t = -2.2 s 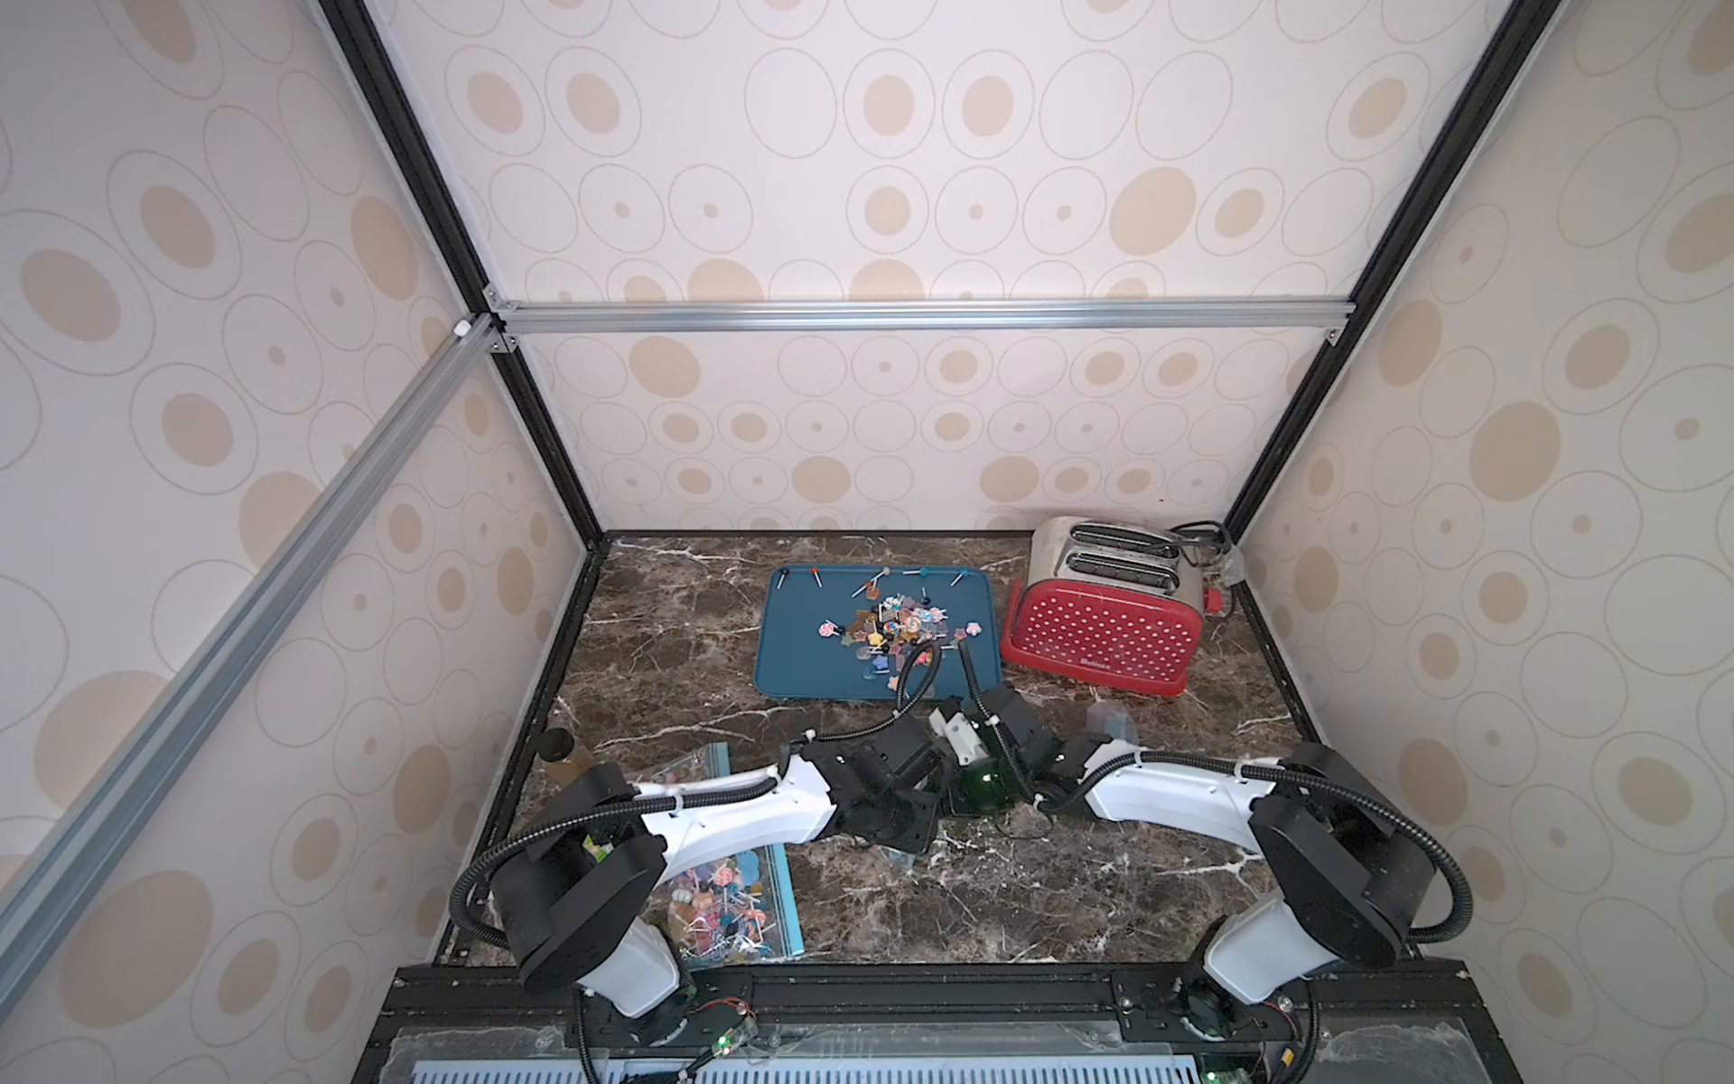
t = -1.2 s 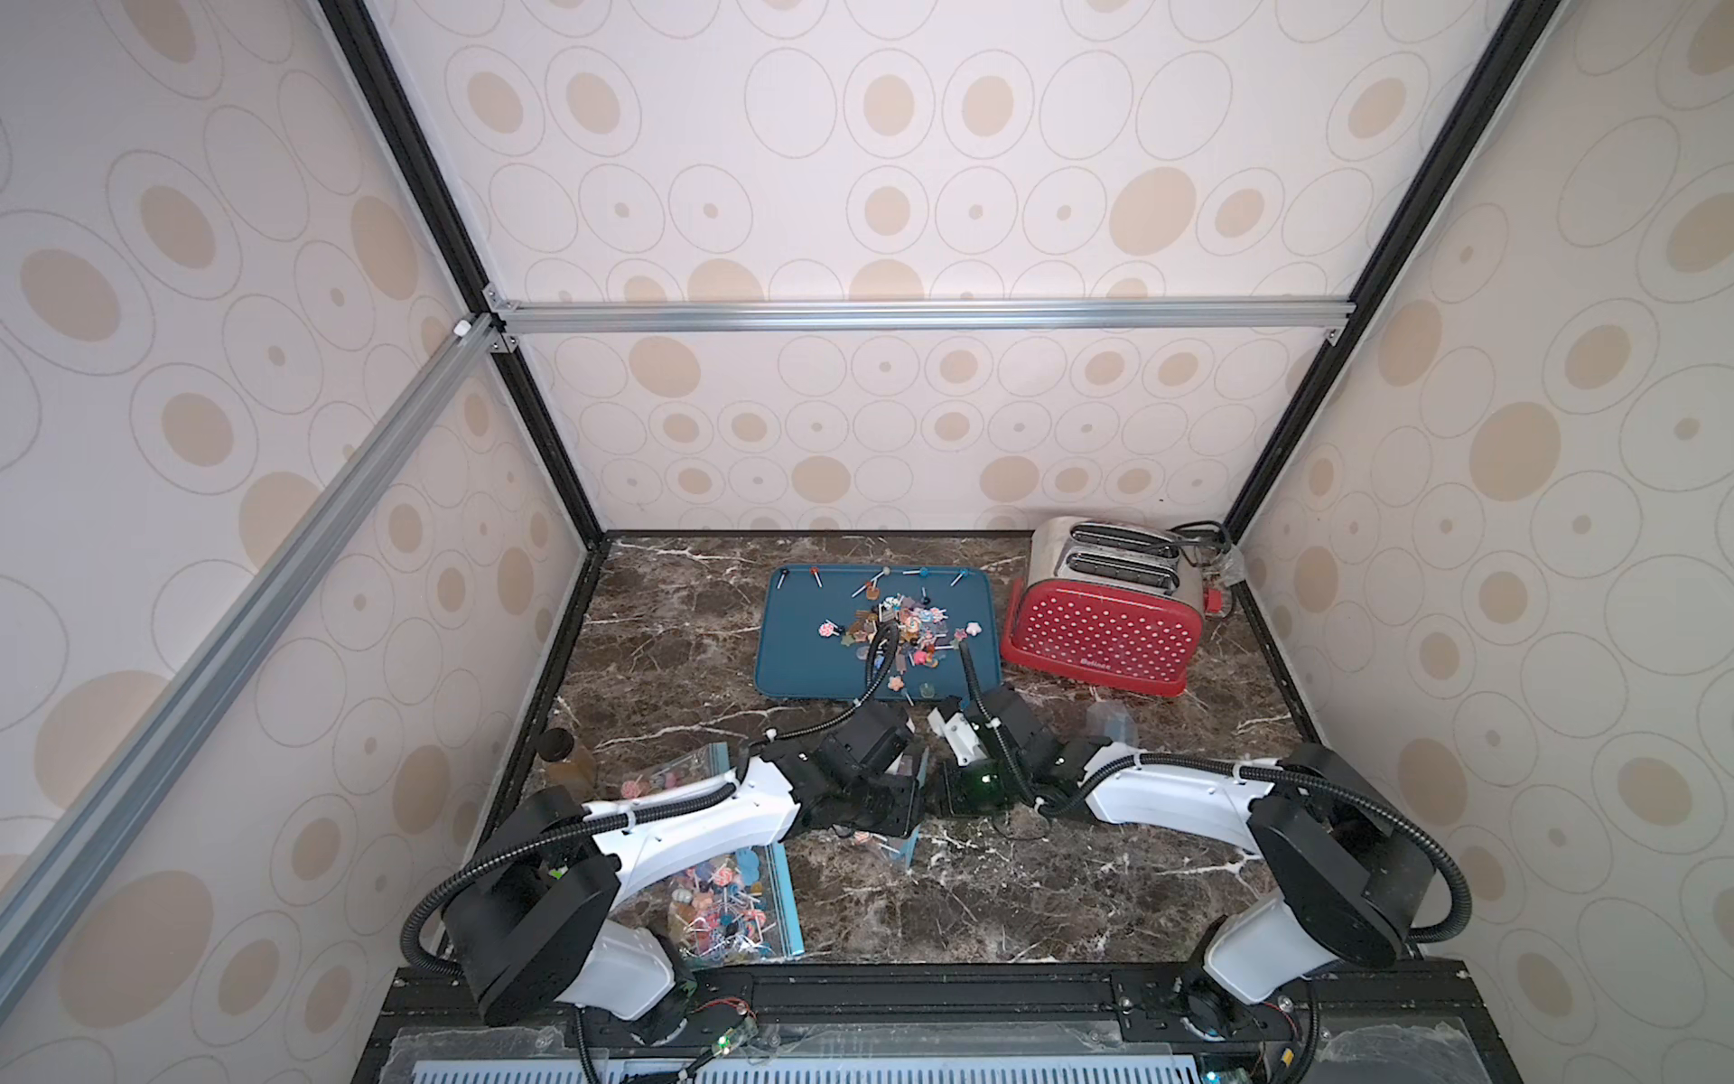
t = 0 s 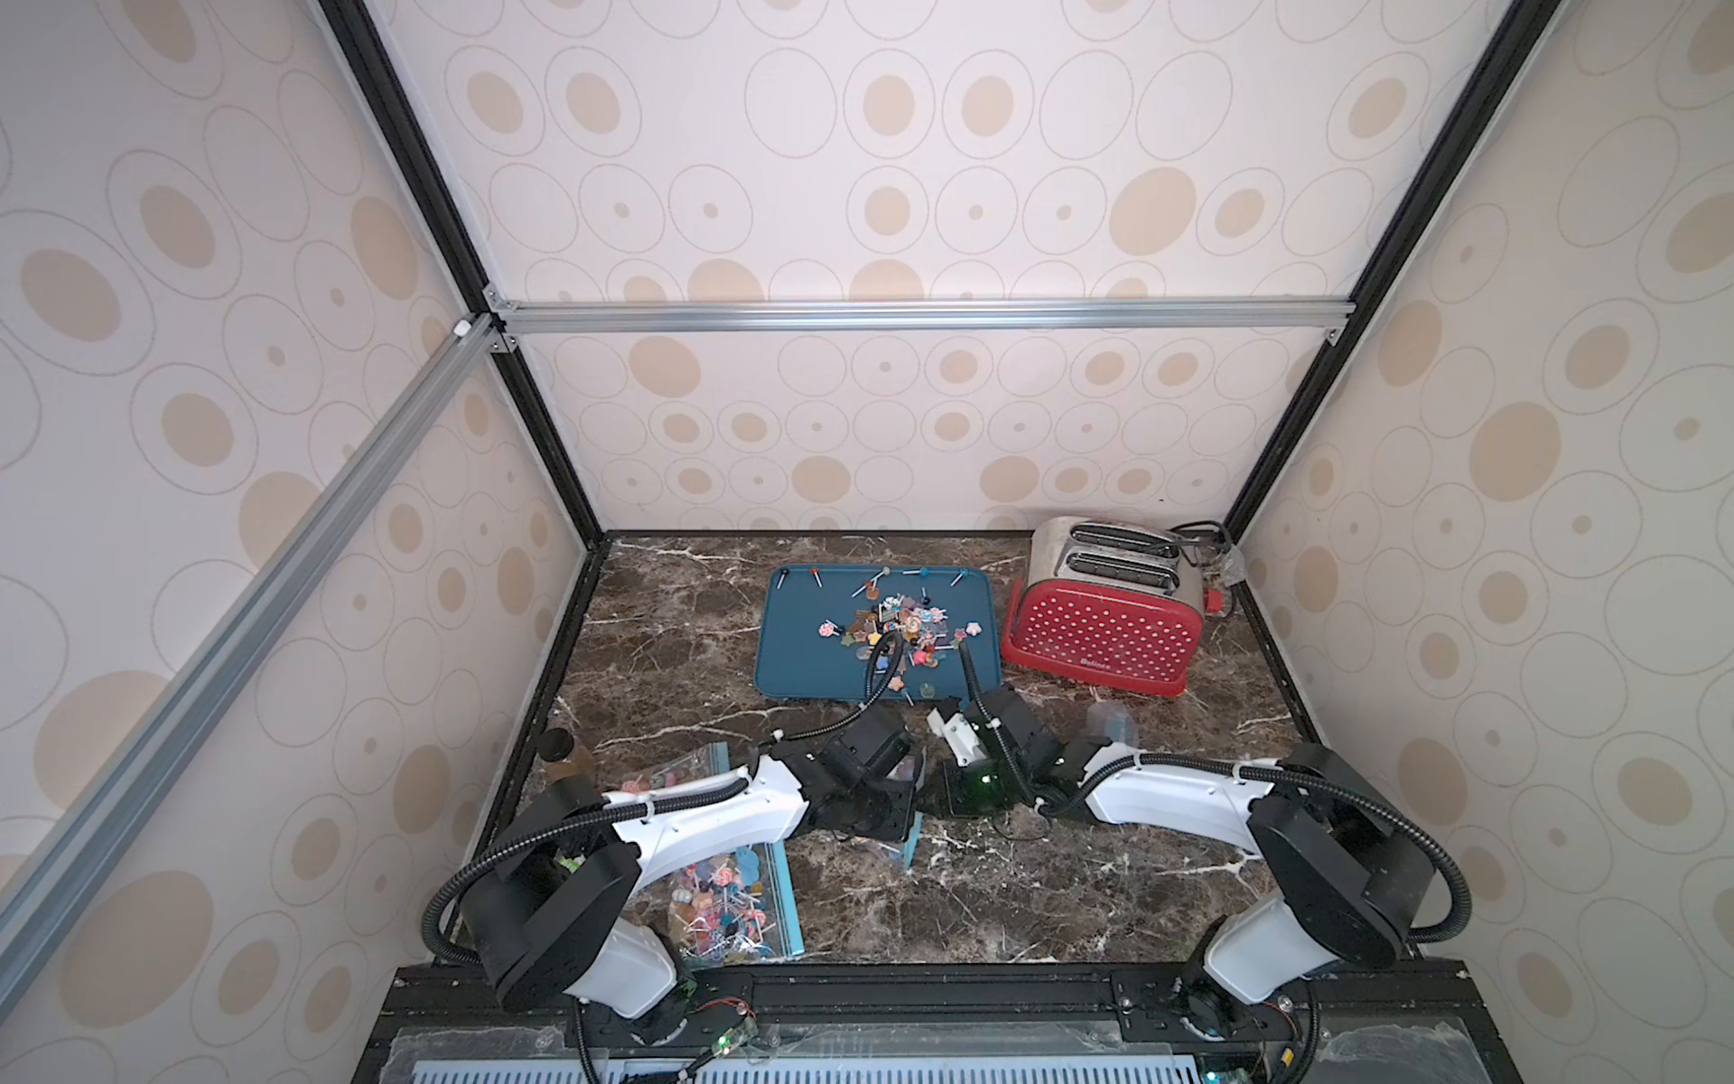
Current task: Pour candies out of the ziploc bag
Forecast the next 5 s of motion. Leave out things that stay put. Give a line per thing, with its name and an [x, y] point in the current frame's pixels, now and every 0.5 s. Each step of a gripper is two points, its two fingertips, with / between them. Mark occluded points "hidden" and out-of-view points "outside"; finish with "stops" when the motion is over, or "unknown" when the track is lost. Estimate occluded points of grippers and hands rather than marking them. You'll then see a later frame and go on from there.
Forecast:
robot's left gripper: [896, 819]/[911, 822] [899, 822]/[905, 823] [904, 823]/[911, 824] [907, 819]/[908, 819] [903, 816]/[903, 816] [912, 819]/[912, 818] [915, 819]/[915, 818] [926, 820]/[927, 820] [932, 824]/[945, 821] stops

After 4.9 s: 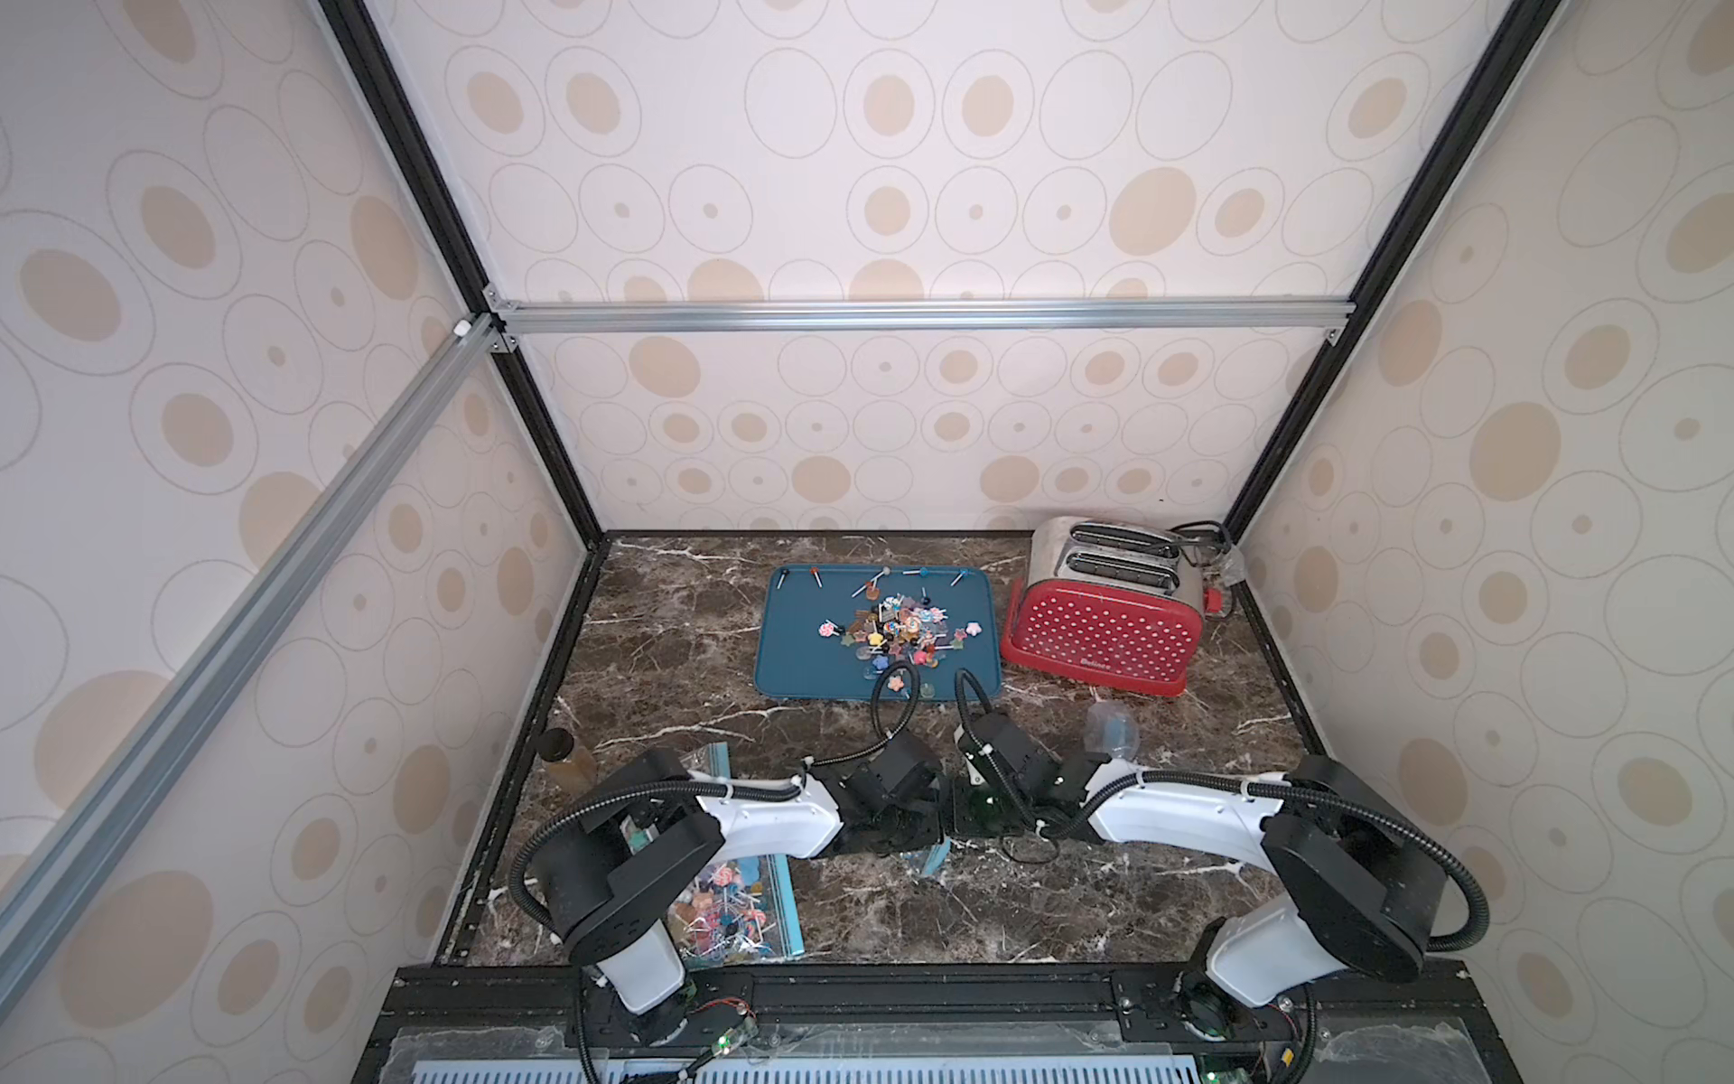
clear ziploc candy bag: [897, 818] [892, 818] [887, 814] [886, 813] [886, 813] [886, 813] [886, 810] [886, 808] [907, 798] [927, 804] [945, 816]
robot's left gripper: [937, 831]/[938, 831] [930, 829]/[930, 829] [916, 821]/[916, 821] [919, 821]/[920, 821] [919, 821]/[919, 821] [918, 820]/[918, 820] [913, 817]/[913, 817] [906, 809]/[906, 809] [930, 780]/[931, 780] [942, 777]/[942, 777] [951, 765]/[975, 765]
robot's right gripper: [938, 814]/[938, 814] [939, 818]/[939, 818] [927, 813]/[928, 813] [923, 807]/[930, 809] [923, 807]/[926, 808] [921, 811]/[922, 811] [922, 807]/[922, 807] [935, 814]/[935, 814] [964, 808]/[964, 808] [989, 811]/[990, 811] [995, 802]/[1015, 804]

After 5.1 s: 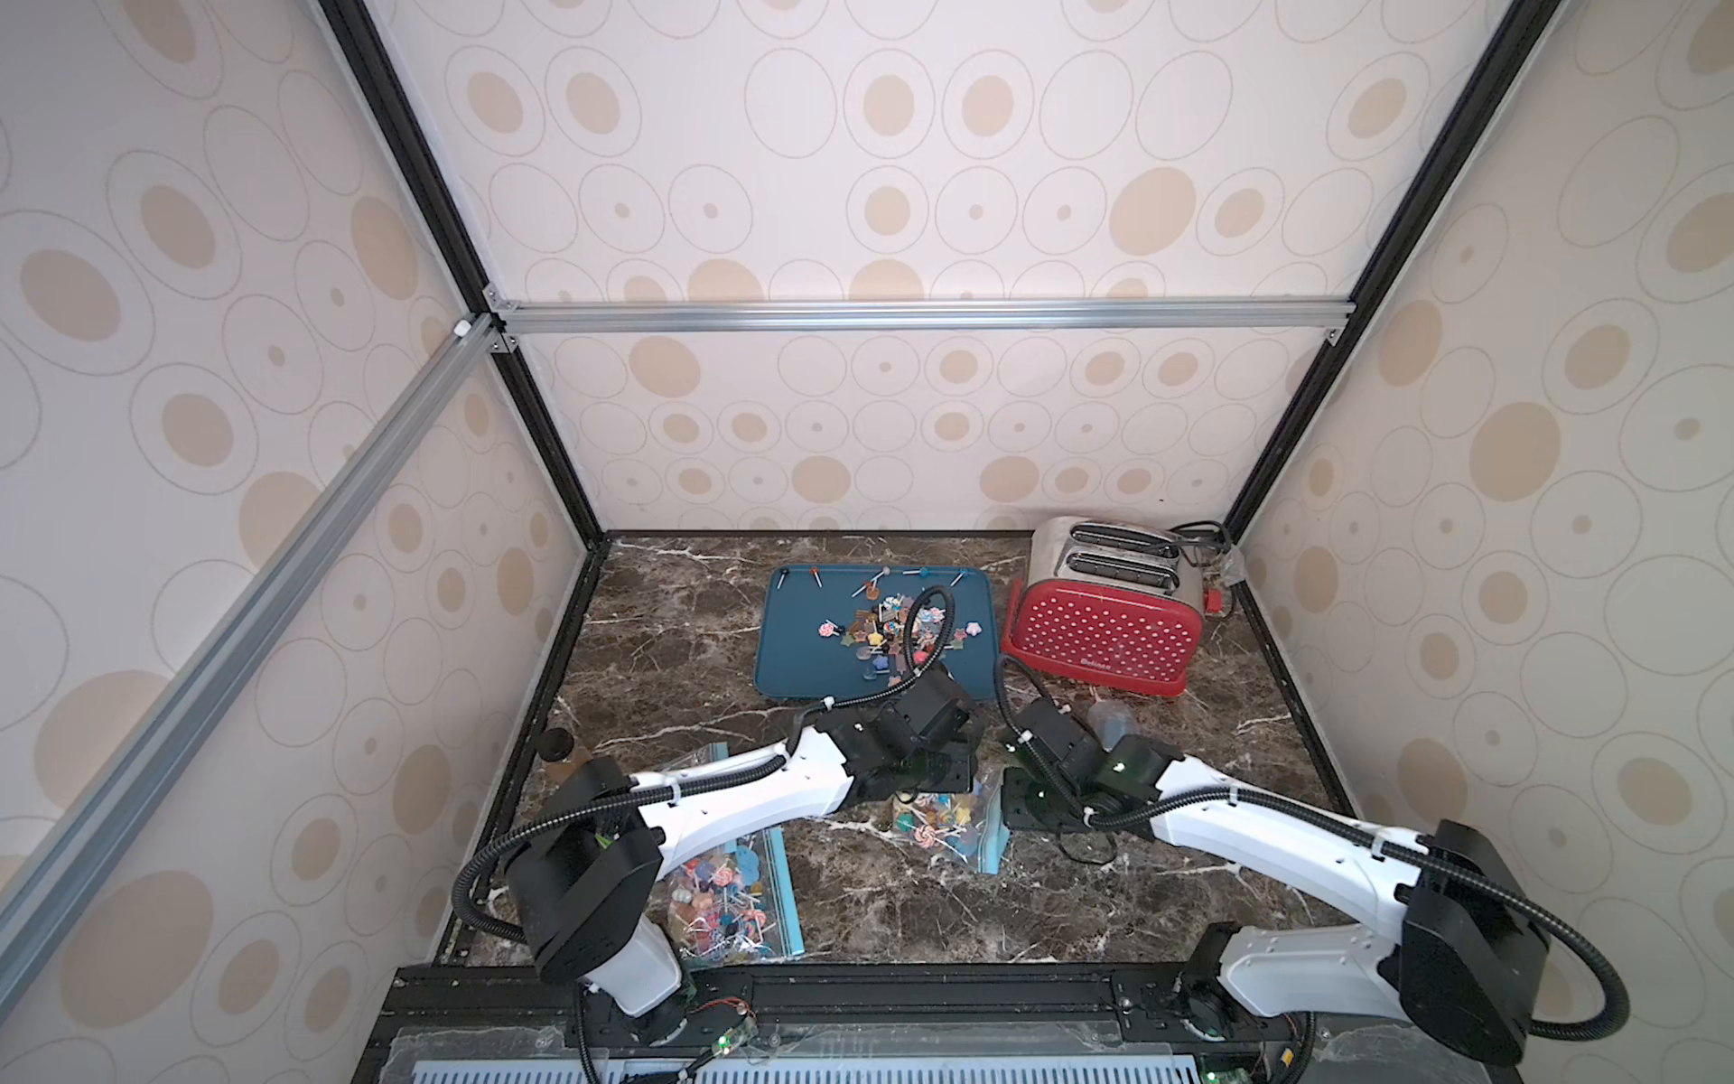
clear ziploc candy bag: [948, 818] [948, 816] [946, 816] [948, 814] [950, 812] [949, 805] [944, 793] [938, 780] [883, 682] [855, 637] [840, 627]
robot's left gripper: [947, 764]/[973, 764] [918, 753]/[945, 751] [911, 760]/[938, 758] [890, 781]/[920, 778] [904, 790]/[934, 788] [911, 795]/[929, 793] [919, 790]/[919, 790] [907, 763]/[907, 763] [847, 655]/[848, 655] [824, 595]/[824, 595] [838, 564]/[839, 564]
robot's right gripper: [999, 803]/[1020, 806] [977, 819]/[997, 822] [968, 825]/[982, 828] [978, 816]/[978, 816] [979, 809]/[979, 809] [980, 809]/[980, 809] [979, 809]/[979, 809] [955, 764]/[956, 764] [906, 654]/[906, 654] [867, 611]/[867, 611] [856, 608]/[856, 608]

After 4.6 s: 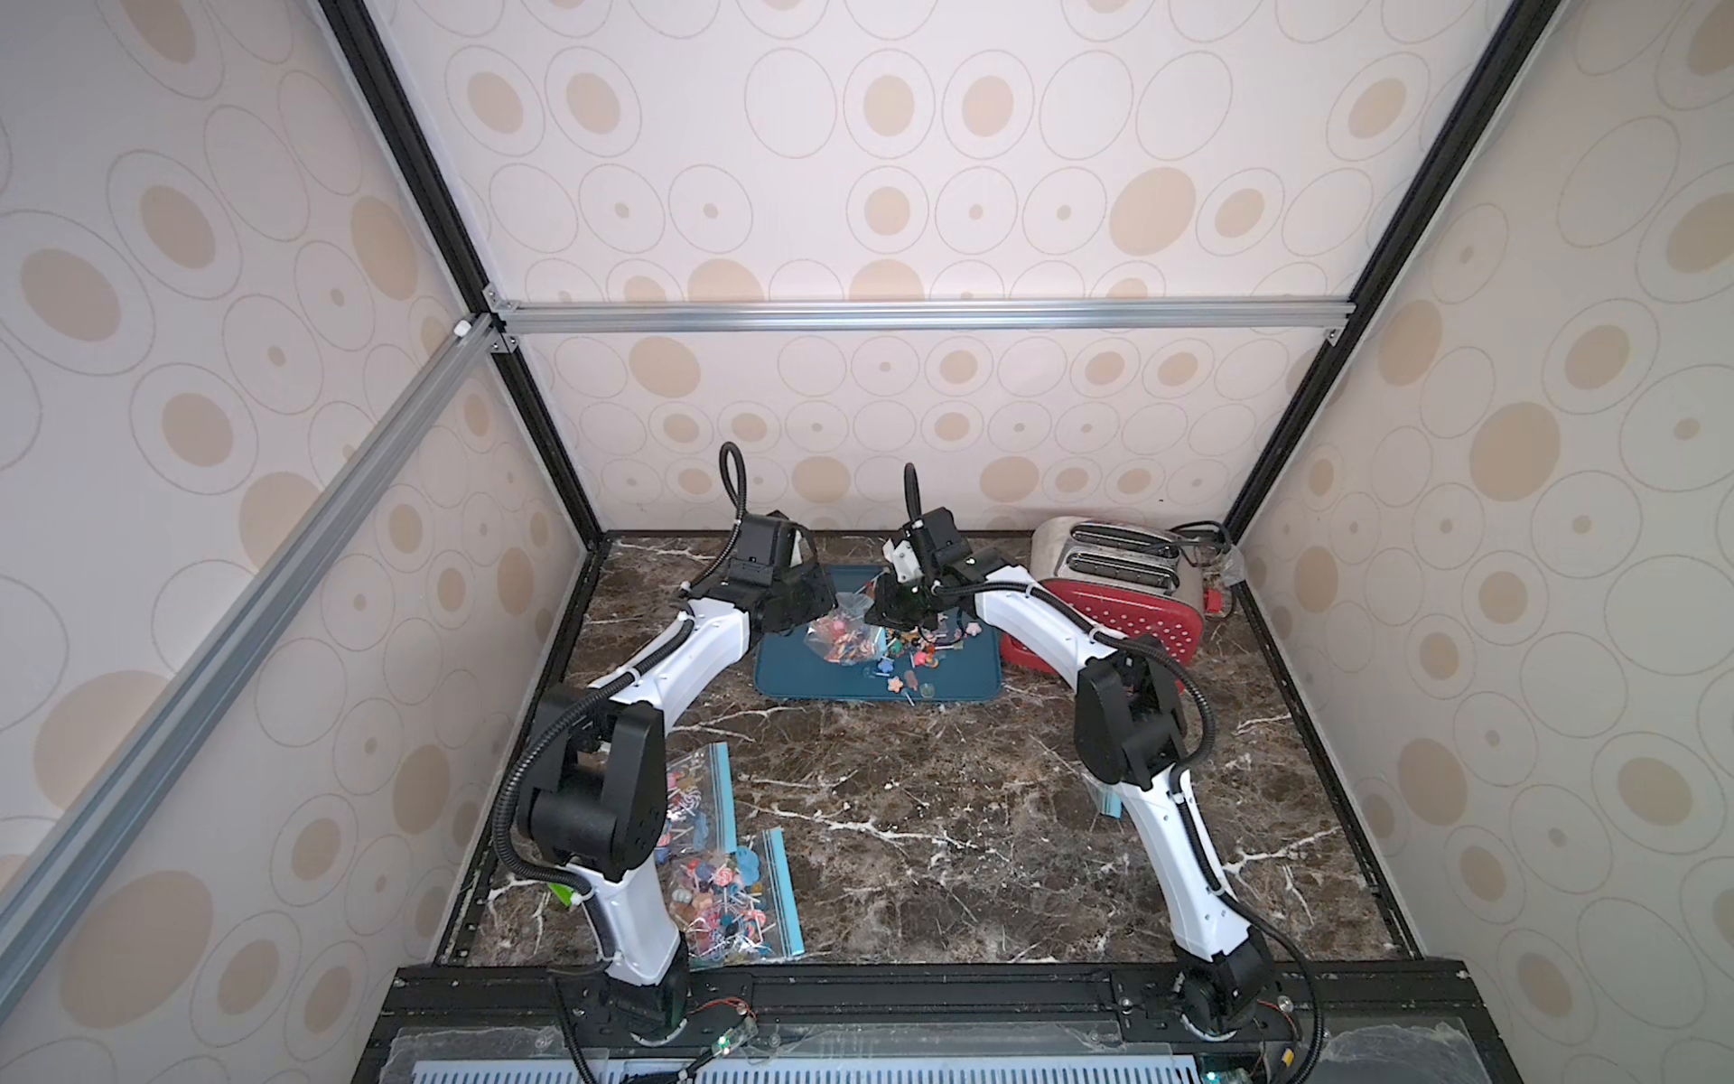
clear ziploc candy bag: [851, 631] [837, 626] [825, 621] stops
robot's left gripper: [829, 592]/[830, 592] [839, 556]/[840, 556] [832, 558]/[833, 558] [774, 576]/[797, 571] [740, 662]/[779, 647] [738, 642]/[780, 622] [756, 622]/[777, 610] [773, 613]/[773, 613] [787, 595]/[787, 594] [811, 589]/[811, 589] [804, 587]/[805, 587]
robot's right gripper: [868, 613]/[868, 613] [858, 618]/[858, 618] [851, 613]/[851, 613] [811, 579]/[811, 579] [814, 597]/[815, 597] stops

